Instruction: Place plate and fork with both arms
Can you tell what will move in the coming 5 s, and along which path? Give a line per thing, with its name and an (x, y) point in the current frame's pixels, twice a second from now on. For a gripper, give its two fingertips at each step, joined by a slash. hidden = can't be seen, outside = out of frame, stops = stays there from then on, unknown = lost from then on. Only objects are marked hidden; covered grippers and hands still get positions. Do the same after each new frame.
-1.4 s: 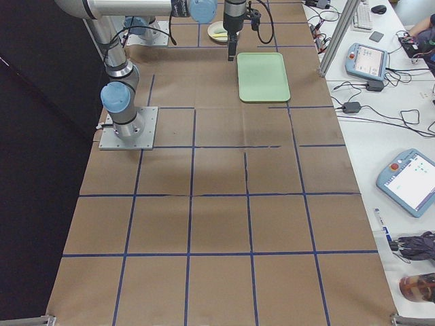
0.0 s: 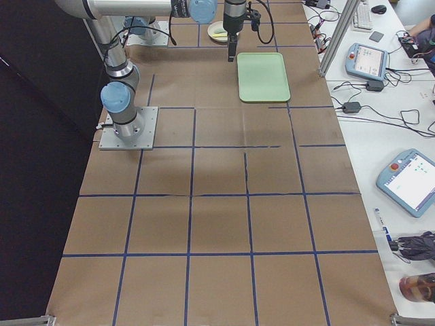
robot's left gripper: outside outside outside/(222, 1) outside/(220, 5) (217, 4)/(217, 9) (218, 9)/(218, 14) (221, 14)/(221, 18) (224, 18)/(224, 21) (223, 20)/(223, 23) stops

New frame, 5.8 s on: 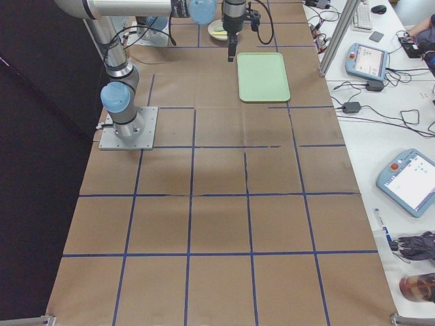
white round plate: (222, 30) (233, 32) (243, 37) (253, 50) (263, 63) (265, 67) (266, 69) stops
yellow plastic fork: (223, 33) (233, 35) (243, 41) (253, 55) (262, 68) (264, 72) (265, 74) stops
pale green spoon: (224, 29) (235, 30) (245, 36) (255, 49) (265, 63) (267, 66) (268, 68) stops
robot's left gripper: (223, 21)/(223, 21) (231, 19)/(231, 19) (244, 26)/(244, 26) (257, 41)/(257, 41) (262, 53)/(262, 53) (266, 59)/(266, 59) (265, 60)/(265, 60) (263, 51)/(264, 54) (250, 19)/(250, 25) outside outside
robot's right gripper: (230, 47)/(230, 61) (230, 47)/(230, 61) (230, 47)/(230, 61) (230, 47)/(230, 61) (230, 47)/(230, 61) (230, 47)/(230, 61) (230, 48)/(230, 61) (231, 47)/(231, 61) (237, 44)/(238, 58) (249, 42)/(250, 56) (257, 43)/(257, 55)

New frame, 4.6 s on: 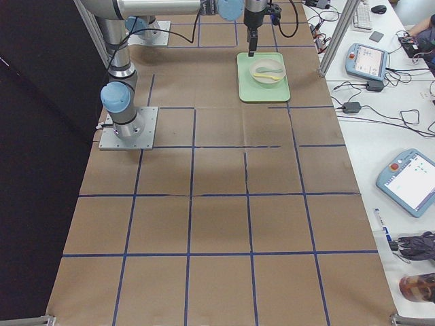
robot's right gripper: (249, 43)/(250, 56) (257, 43)/(258, 55) (262, 47)/(262, 58) (266, 58)/(266, 69) (265, 67)/(265, 72) (265, 70)/(265, 75) (266, 72)/(266, 77) (266, 75)/(266, 79) (266, 76)/(266, 78) (267, 75)/(267, 77) (269, 69)/(269, 71)

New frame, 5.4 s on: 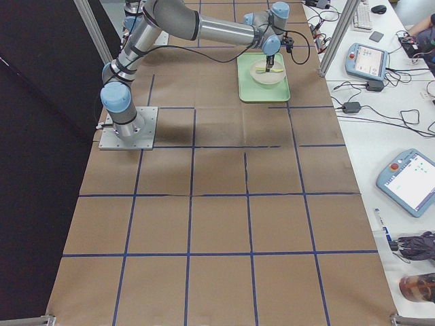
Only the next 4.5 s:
yellow plastic fork: (270, 69) (266, 81) (262, 92) (263, 93) stops
robot's right gripper: (267, 69)/(267, 71) (262, 82)/(263, 84) (261, 92)/(261, 94) (263, 93)/(263, 96) (265, 94)/(265, 97) (266, 85)/(267, 96) (261, 72)/(263, 85) (248, 61)/(250, 74) (233, 52)/(234, 66) (228, 52)/(229, 66)

